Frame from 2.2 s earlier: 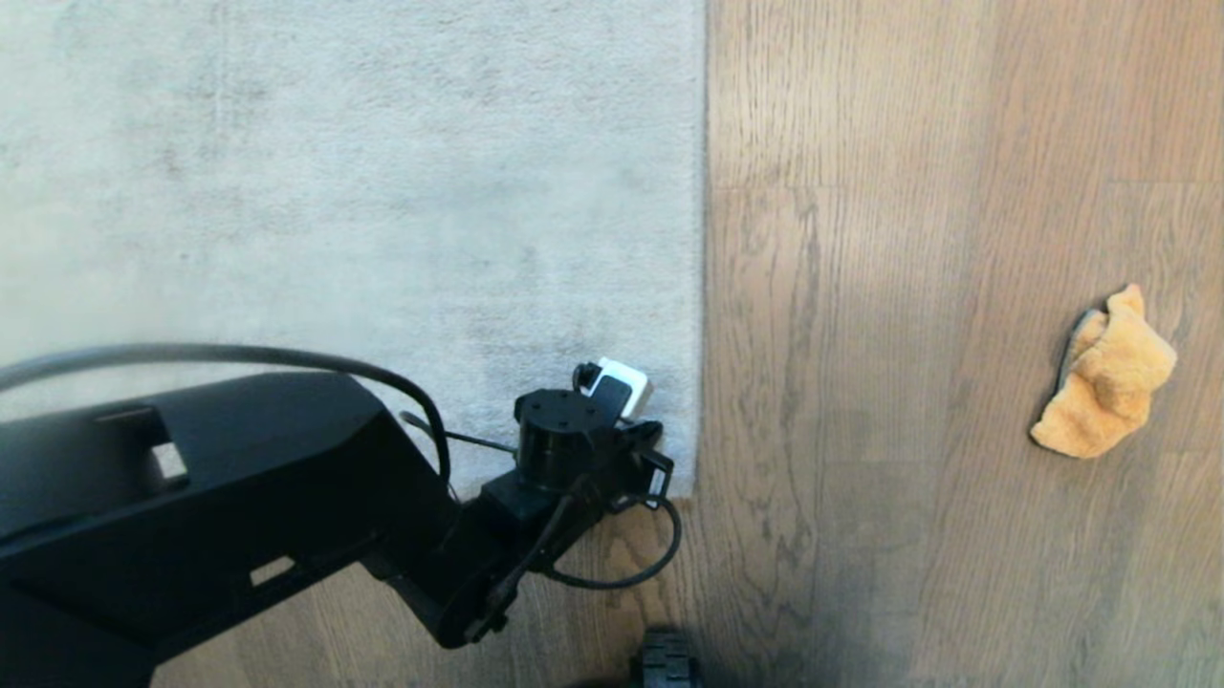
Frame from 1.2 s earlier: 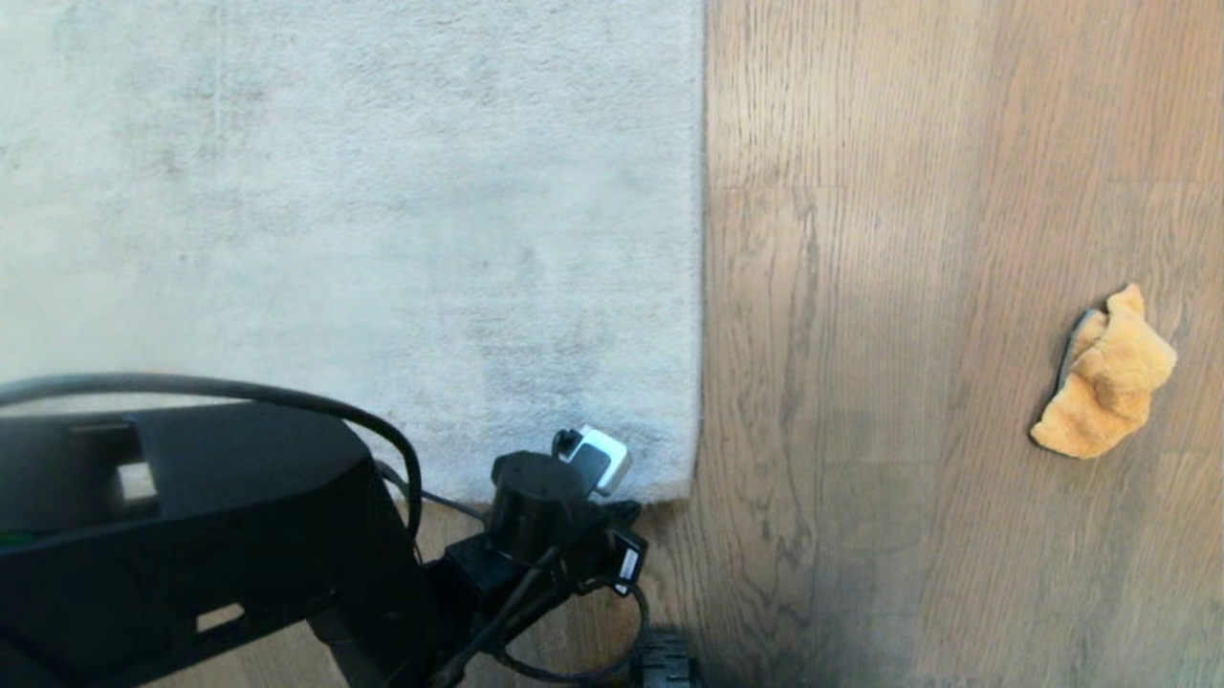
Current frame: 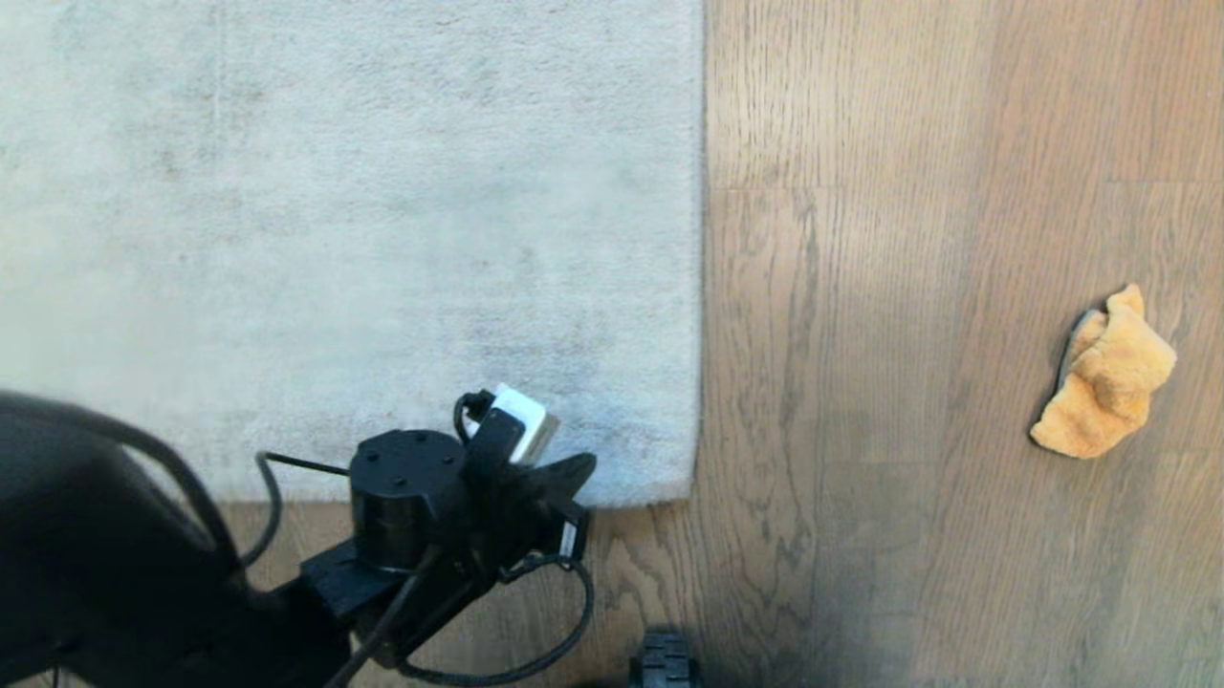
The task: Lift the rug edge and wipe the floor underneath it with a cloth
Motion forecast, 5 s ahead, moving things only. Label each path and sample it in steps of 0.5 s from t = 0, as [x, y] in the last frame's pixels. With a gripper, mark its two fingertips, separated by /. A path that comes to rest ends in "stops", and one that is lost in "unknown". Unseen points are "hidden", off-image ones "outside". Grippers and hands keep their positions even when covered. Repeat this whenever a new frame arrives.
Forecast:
robot's left gripper: [595, 464]/[597, 465] [507, 508]/[510, 510] [349, 527]/[352, 529] [131, 586]/[135, 587] outside outside stops

